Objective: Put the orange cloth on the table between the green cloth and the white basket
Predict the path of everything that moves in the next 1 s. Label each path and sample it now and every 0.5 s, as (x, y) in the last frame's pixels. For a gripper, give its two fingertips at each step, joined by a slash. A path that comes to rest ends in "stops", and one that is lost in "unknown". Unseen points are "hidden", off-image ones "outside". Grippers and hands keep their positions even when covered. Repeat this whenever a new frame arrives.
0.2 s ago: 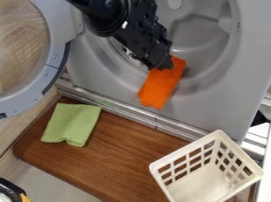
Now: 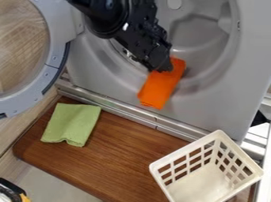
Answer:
orange cloth: (162, 83) (152, 110) (130, 162)
black gripper: (159, 70)/(163, 70) (149, 88)/(159, 92) (135, 111)/(168, 127)

